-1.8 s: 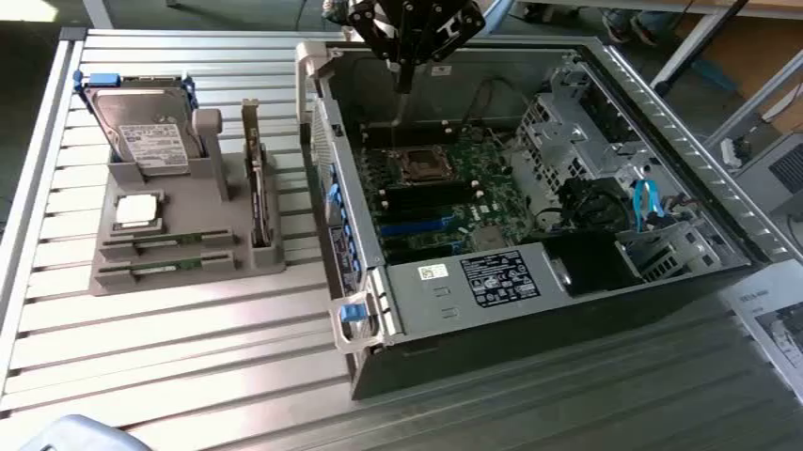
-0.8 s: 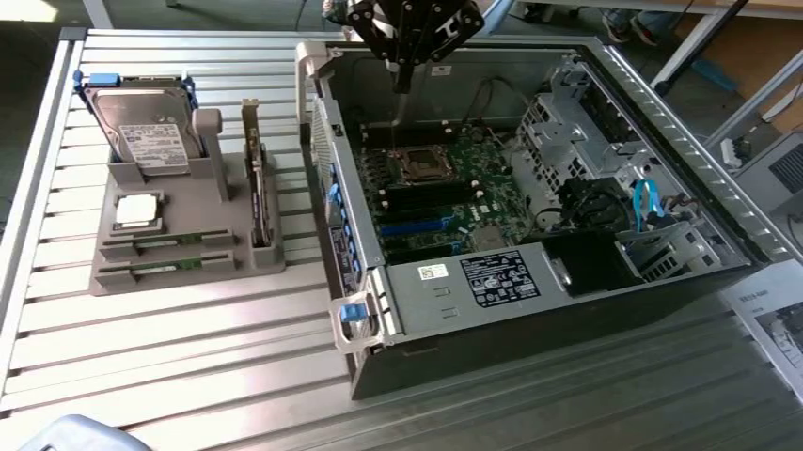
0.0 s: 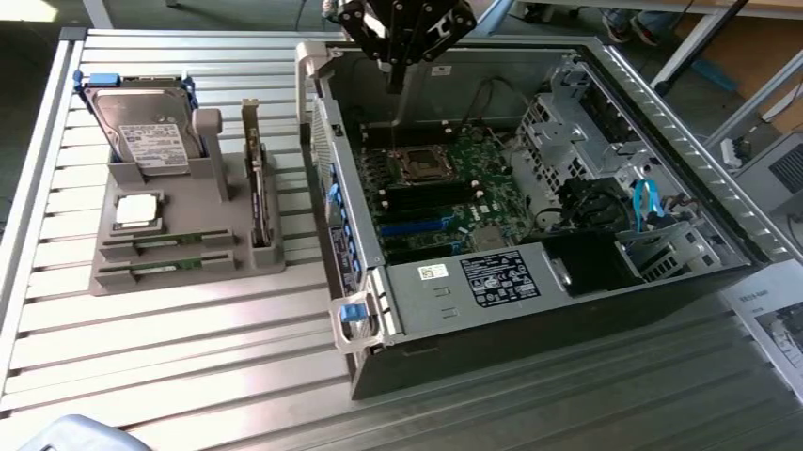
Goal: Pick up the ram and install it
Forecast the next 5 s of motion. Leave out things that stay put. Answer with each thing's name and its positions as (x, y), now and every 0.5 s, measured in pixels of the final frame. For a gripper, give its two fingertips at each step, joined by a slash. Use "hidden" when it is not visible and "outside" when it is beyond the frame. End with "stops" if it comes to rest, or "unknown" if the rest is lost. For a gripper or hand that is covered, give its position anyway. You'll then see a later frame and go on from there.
black robot gripper: (390, 93)/(398, 93) (381, 93)/(388, 93) (372, 93)/(380, 93) (365, 93)/(373, 93) (358, 93)/(366, 93) (351, 94)/(358, 94) (341, 94)/(349, 94) (331, 95)/(339, 95) (323, 95)/(330, 95) (314, 95)/(322, 95) (305, 95)/(313, 95)

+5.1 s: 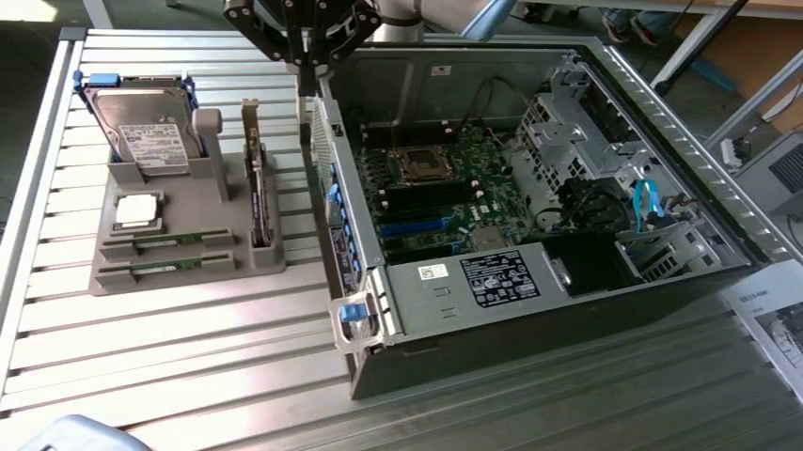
black robot gripper: (304, 95)/(311, 95) (294, 96)/(302, 96) (284, 96)/(293, 96) (275, 96)/(283, 96) (264, 97)/(273, 97) (253, 97)/(261, 97) (241, 98)/(250, 98) (227, 98)/(236, 98) (212, 99)/(222, 99) (202, 99)/(212, 99) (190, 99)/(200, 99)

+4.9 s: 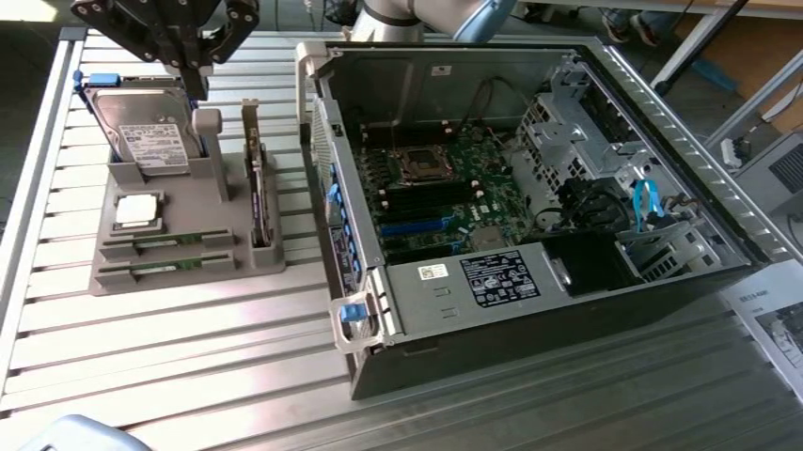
black robot gripper: (193, 99)/(203, 99) (179, 100)/(189, 100) (166, 100)/(176, 100) (156, 101)/(166, 101) (146, 101)/(156, 101) (135, 102)/(146, 102) (126, 102)/(136, 102) (116, 102)/(127, 102) (108, 103)/(119, 103) stops

